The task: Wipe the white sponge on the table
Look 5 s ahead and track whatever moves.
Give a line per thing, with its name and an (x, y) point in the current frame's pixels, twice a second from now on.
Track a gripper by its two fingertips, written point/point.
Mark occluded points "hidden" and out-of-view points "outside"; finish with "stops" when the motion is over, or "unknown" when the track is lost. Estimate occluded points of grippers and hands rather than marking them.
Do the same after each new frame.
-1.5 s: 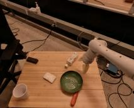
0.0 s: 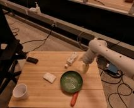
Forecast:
robot's right gripper: (83, 73)/(80, 61) (83, 73)/(80, 61) (82, 73)/(79, 61) (74, 73)/(71, 61) (65, 79)/(60, 66) (68, 77)/(63, 65) (66, 76)/(63, 64) (59, 80)/(55, 67) (54, 80)/(50, 68) (52, 83)/(49, 72) (52, 83)/(49, 73)

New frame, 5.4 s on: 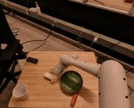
white sponge: (50, 76) (52, 75) (53, 73) (49, 72) (48, 77) (54, 74) (51, 71) (47, 74) (48, 73) (52, 71) (47, 72)
green bowl: (72, 82) (72, 82) (72, 82) (72, 82) (72, 82) (73, 82) (73, 82) stops
robot's right gripper: (51, 80)/(50, 76) (54, 77)/(54, 76) (56, 75)/(56, 74) (51, 75)/(50, 74) (50, 80)/(50, 79) (57, 78)/(57, 77) (54, 73)/(54, 72) (48, 77)/(47, 76) (56, 80)/(55, 79) (56, 74)/(56, 73) (49, 74)/(48, 73)

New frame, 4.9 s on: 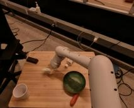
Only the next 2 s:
white sponge: (48, 71) (44, 77) (52, 76) (46, 75) (43, 74)
robot's right gripper: (50, 73)/(50, 73) (47, 80)/(46, 79) (55, 79)/(54, 78) (50, 74)/(50, 74) (46, 78)/(46, 78)

